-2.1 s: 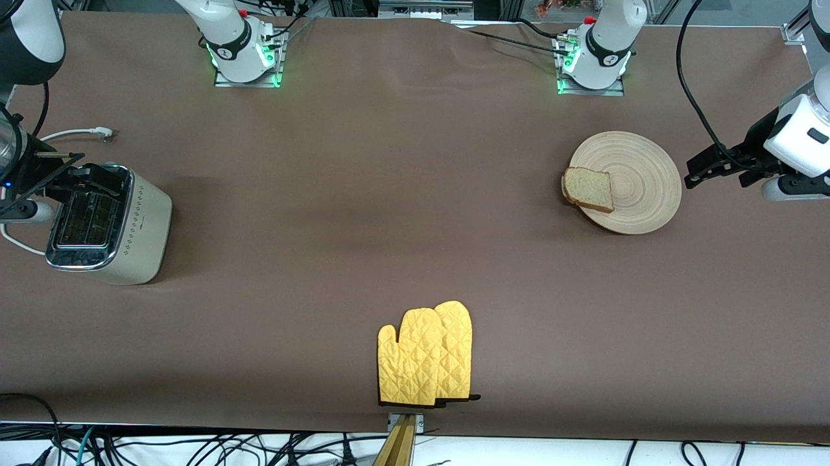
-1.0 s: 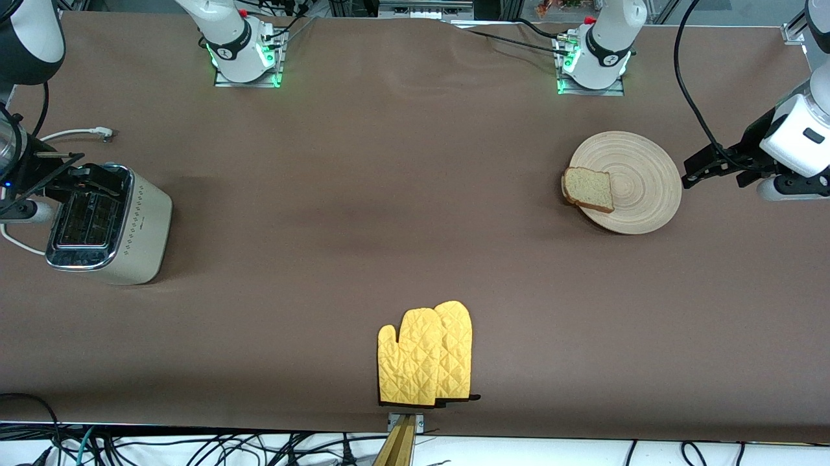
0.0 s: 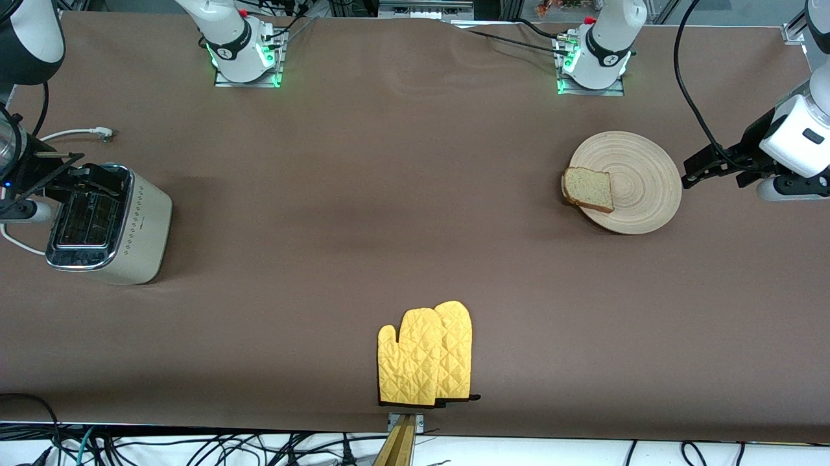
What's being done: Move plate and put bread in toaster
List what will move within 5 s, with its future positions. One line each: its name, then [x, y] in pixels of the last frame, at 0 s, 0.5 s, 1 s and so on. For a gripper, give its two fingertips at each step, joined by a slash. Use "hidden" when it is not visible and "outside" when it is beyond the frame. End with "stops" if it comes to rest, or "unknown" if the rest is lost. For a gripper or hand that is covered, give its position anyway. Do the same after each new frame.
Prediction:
robot's left gripper: [686, 183]/[735, 182] [685, 184]/[735, 182] [685, 184]/[734, 183] [697, 186]/[747, 184] [701, 190]/[751, 187] [699, 181]/[744, 175] [715, 205]/[735, 196] [706, 195]/[715, 198] [704, 184]/[699, 196] [689, 181]/[681, 195] [675, 178]/[669, 193]

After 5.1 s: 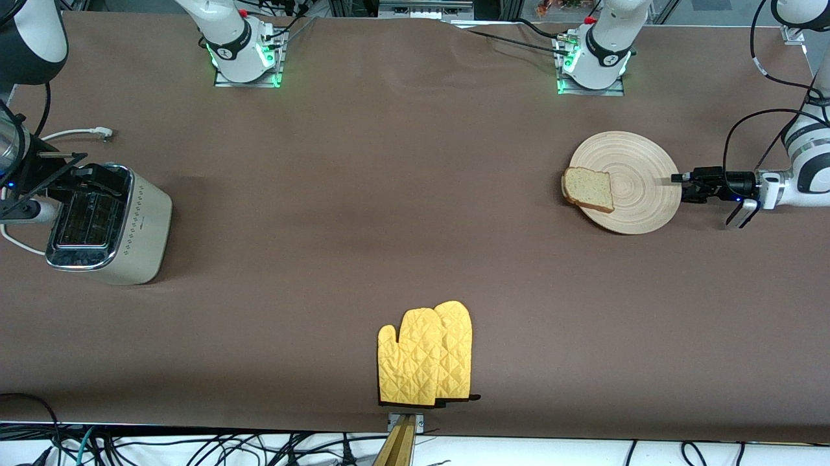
round wooden plate: [625, 183] [625, 176] [627, 176] [612, 185] [561, 204] [497, 225] [448, 237] [427, 239] stops
slice of bread: [587, 189] [588, 177] [589, 169] [575, 178] [524, 200] [461, 225] [414, 242] [394, 244] stops
robot's left gripper: [672, 178]/[666, 190] [666, 181]/[665, 183] [667, 183]/[666, 184] [664, 192]/[663, 194] [603, 217]/[603, 218] [534, 239]/[534, 239] [488, 238]/[489, 239] [471, 235]/[473, 237] [515, 216]/[521, 226] [613, 207]/[631, 214] [668, 207]/[707, 212]
robot's right gripper: [72, 199]/[122, 198] [72, 199]/[122, 198] [72, 199]/[122, 198] [72, 199]/[123, 198] [76, 199]/[126, 198] [72, 199]/[122, 198] [77, 202]/[126, 201] [90, 207]/[138, 206] [125, 208]/[171, 204] [234, 234]/[272, 231] [324, 252]/[358, 252]

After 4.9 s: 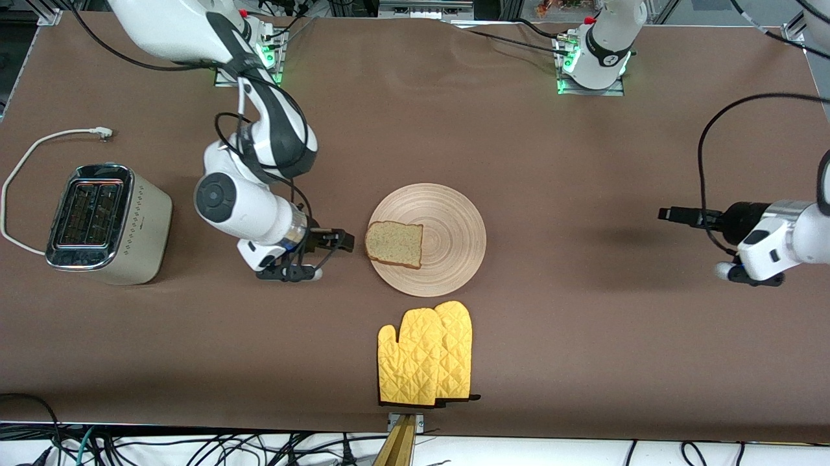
robot's left gripper: [661, 212]/[694, 218] [675, 203]/[727, 201] [680, 190]/[728, 186] [655, 183]/[704, 183] [654, 175]/[703, 175] [666, 178]/[715, 177] [677, 181]/[726, 178] [674, 187]/[722, 181] stops
robot's right gripper: [314, 248]/[348, 248] [339, 255]/[371, 256] [347, 254]/[378, 254] [358, 252]/[389, 251] [357, 250]/[389, 249] [356, 246]/[387, 245] [360, 247]/[383, 246] [355, 248]/[379, 246] [356, 248]/[378, 246] [363, 247]/[374, 246] [366, 245]/[370, 245]

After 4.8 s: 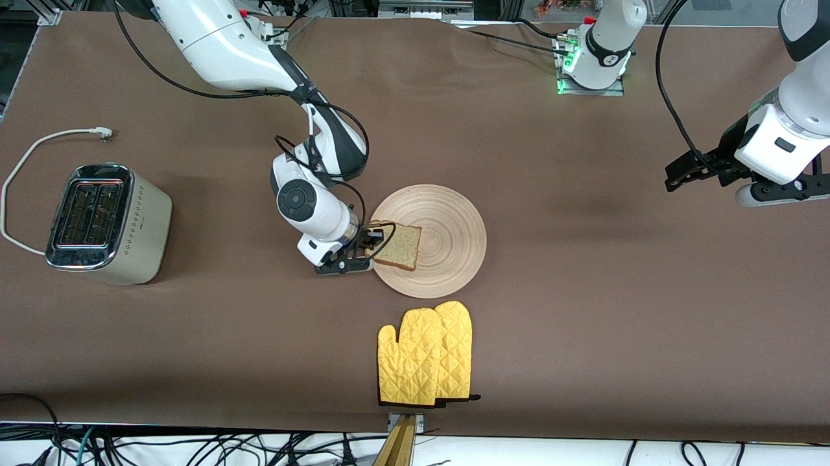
slice of bread: [393, 245] [390, 243] [295, 231] [196, 218] [99, 206] [61, 212] [45, 217] [57, 219] stops
robot's right gripper: [366, 247]/[371, 246] [365, 244]/[369, 243] [330, 248]/[333, 247] [199, 223]/[202, 224] [65, 201]/[69, 201] [8, 202]/[13, 202] [7, 212]/[12, 212] [22, 217]/[26, 217] [36, 215]/[40, 215] [42, 205]/[46, 205] [43, 202]/[47, 201]

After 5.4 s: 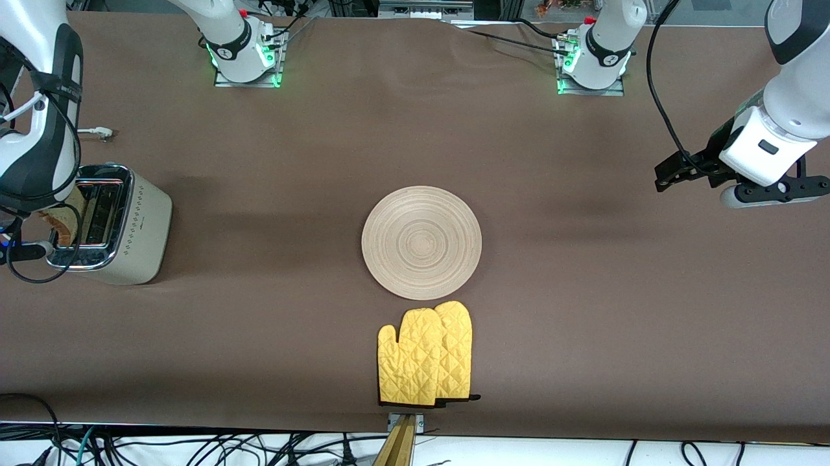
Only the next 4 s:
slice of bread: [61, 214] [65, 205] [69, 207] [72, 210] stops
robot's right gripper: [44, 198]/[48, 198] [41, 195]/[45, 194] [36, 202]/[40, 201] [48, 217]/[65, 216] [42, 238]/[88, 235] [65, 243]/[109, 236] [86, 241]/[132, 226] [75, 230]/[125, 217] [73, 201]/[123, 201]

